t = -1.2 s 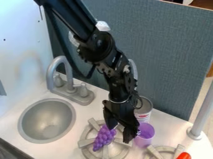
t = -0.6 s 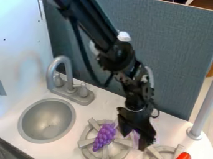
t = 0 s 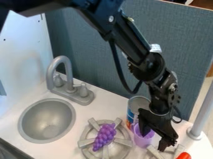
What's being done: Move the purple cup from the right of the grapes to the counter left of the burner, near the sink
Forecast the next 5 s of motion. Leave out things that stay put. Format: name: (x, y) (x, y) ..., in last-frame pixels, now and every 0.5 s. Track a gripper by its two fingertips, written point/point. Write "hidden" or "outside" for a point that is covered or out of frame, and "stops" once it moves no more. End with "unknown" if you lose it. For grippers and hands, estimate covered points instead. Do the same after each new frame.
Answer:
purple plastic cup: (144, 135) (144, 135) (144, 135) (144, 135) (142, 135) (126, 135) (79, 135) (42, 140) (52, 144) (62, 145) (60, 147)
black robot gripper: (144, 136)/(161, 151) (143, 134)/(159, 148) (145, 137)/(156, 147) (147, 140)/(153, 146) (146, 142)/(149, 145) (131, 141)/(134, 145) (84, 139)/(87, 143) (47, 143)/(50, 146) (56, 148)/(60, 151) (65, 146)/(71, 150) (61, 135)/(76, 142)

